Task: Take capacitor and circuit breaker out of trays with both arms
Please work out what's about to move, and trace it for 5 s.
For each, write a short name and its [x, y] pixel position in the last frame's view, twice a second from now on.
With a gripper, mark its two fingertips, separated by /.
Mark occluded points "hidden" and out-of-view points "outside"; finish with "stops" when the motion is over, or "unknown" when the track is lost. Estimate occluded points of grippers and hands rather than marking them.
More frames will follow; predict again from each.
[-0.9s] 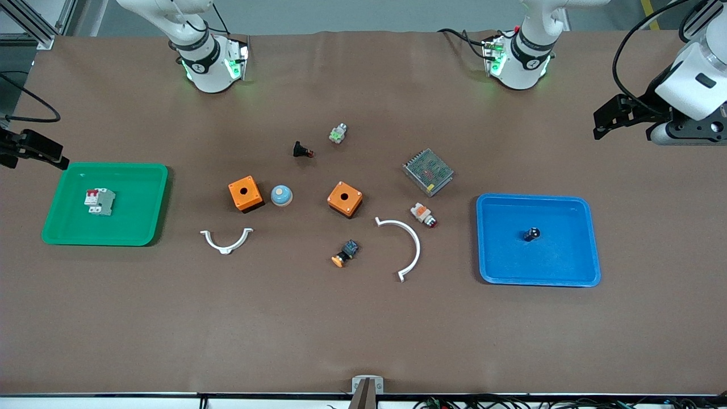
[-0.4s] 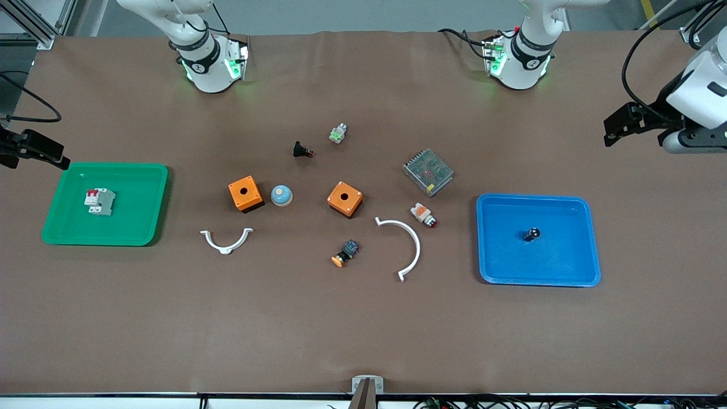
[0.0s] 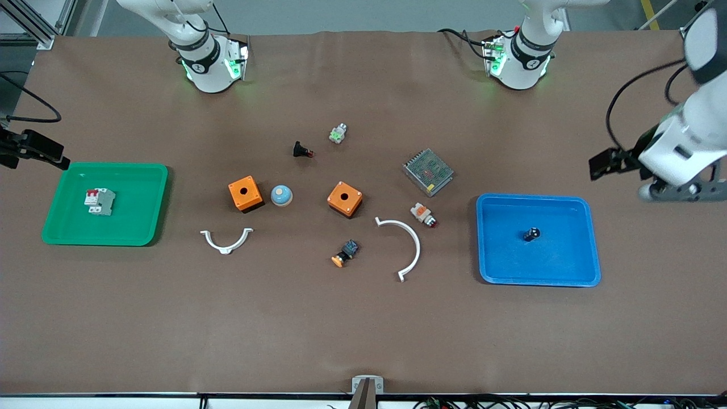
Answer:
small black capacitor: [532, 234] [532, 234] [532, 234] [532, 234] [517, 230] [498, 226] [463, 211] hidden hidden hidden [396, 190]
robot's left gripper: [594, 176]/[639, 176] [557, 215]/[592, 215] [534, 227]/[559, 226] [524, 231]/[543, 231] [525, 238]/[537, 238] [505, 236]/[516, 236] [449, 210]/[460, 209] [395, 193]/[406, 191] [390, 194]/[401, 191] [386, 206]/[415, 198] [453, 228]/[491, 220]
robot's right gripper: [19, 164]/[67, 166] [19, 165]/[67, 166] [19, 164]/[67, 165] [27, 177]/[70, 180] [11, 189]/[48, 192] [47, 194]/[79, 195] [68, 196]/[98, 196] [80, 196]/[107, 195] [90, 198]/[104, 197] [91, 198]/[103, 197] [77, 203]/[91, 202]

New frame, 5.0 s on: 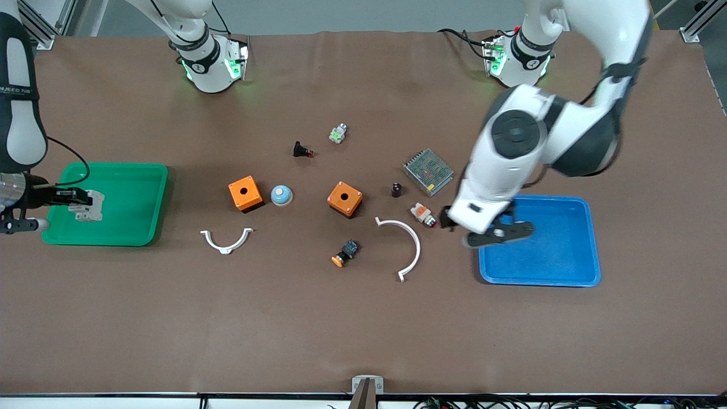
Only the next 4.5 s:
white circuit breaker with red switch: [89, 206] [163, 218] [223, 231] [252, 237] [264, 236] [270, 235] stops
robot's left gripper: [453, 228]/[491, 220] [541, 217]/[587, 212] [595, 186]/[643, 183] [602, 149]/[649, 146] [599, 146]/[645, 144] [596, 146]/[642, 144] [590, 144]/[636, 143] [589, 142]/[635, 141] [589, 141]/[636, 141] [594, 139]/[642, 139]
robot's right gripper: [77, 203]/[91, 202] [154, 217]/[168, 217] [221, 227]/[235, 228] [251, 233]/[264, 234] [263, 231]/[275, 232] [260, 233]/[276, 234] [211, 197]/[245, 199] [122, 164]/[159, 166] [67, 153]/[106, 154] [33, 141]/[77, 142]

